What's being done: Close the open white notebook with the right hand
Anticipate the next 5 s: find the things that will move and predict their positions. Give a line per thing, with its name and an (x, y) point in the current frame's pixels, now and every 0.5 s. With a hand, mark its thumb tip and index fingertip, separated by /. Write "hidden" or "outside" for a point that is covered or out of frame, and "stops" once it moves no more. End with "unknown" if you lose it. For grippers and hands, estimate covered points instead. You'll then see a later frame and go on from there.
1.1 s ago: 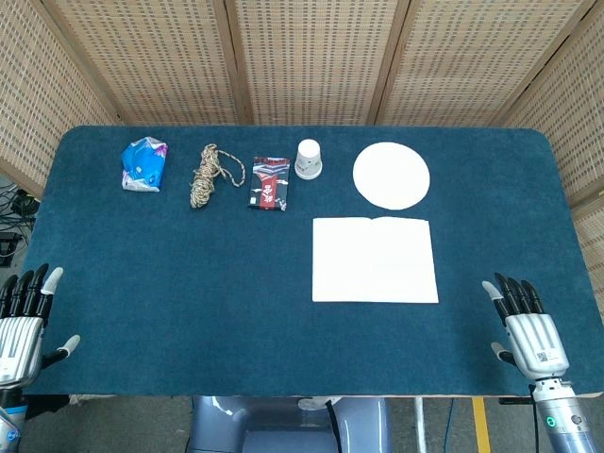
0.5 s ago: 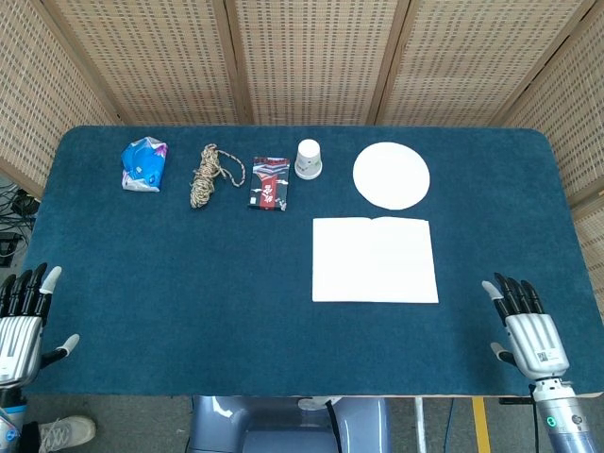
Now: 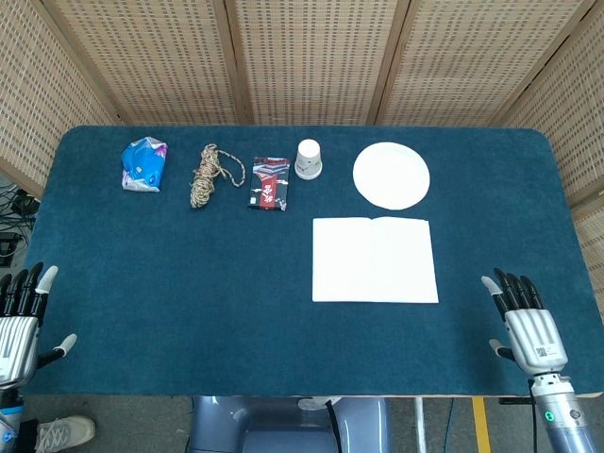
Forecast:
left robot hand: (75, 336)/(56, 267) (74, 335)/(56, 266) (72, 333)/(53, 264) (69, 331)/(48, 262) (69, 330)/(48, 261) stops
right robot hand: (492, 341)/(483, 277) (474, 323)/(465, 260) (436, 317)/(424, 256) (384, 315)/(369, 256) (362, 309)/(348, 253) (347, 308)/(334, 256) (343, 307)/(328, 257) (342, 306)/(327, 256) (342, 305)/(328, 255) (342, 304)/(330, 254) (346, 296)/(334, 251)

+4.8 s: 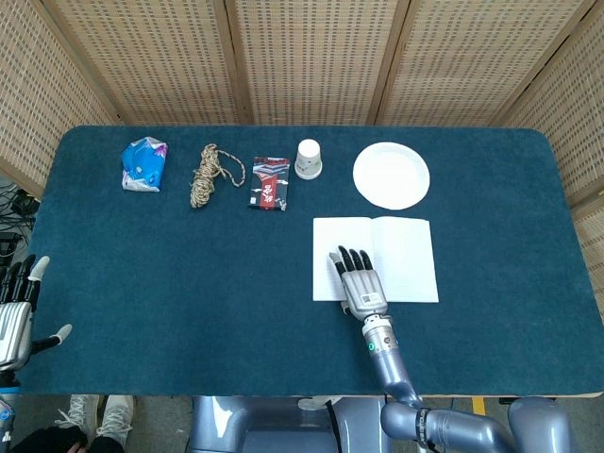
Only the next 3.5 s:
white notebook with yellow spine: (374, 260) (380, 249) (380, 248) (389, 246) (399, 246) (407, 247) (413, 249) (414, 250)
right robot hand: (343, 302)/(331, 253) (350, 286)/(339, 249) (351, 283)/(343, 248) (361, 277)/(358, 238) (371, 271)/(374, 229) (389, 274)/(395, 222) (419, 275)/(428, 230) (422, 300)/(424, 247)

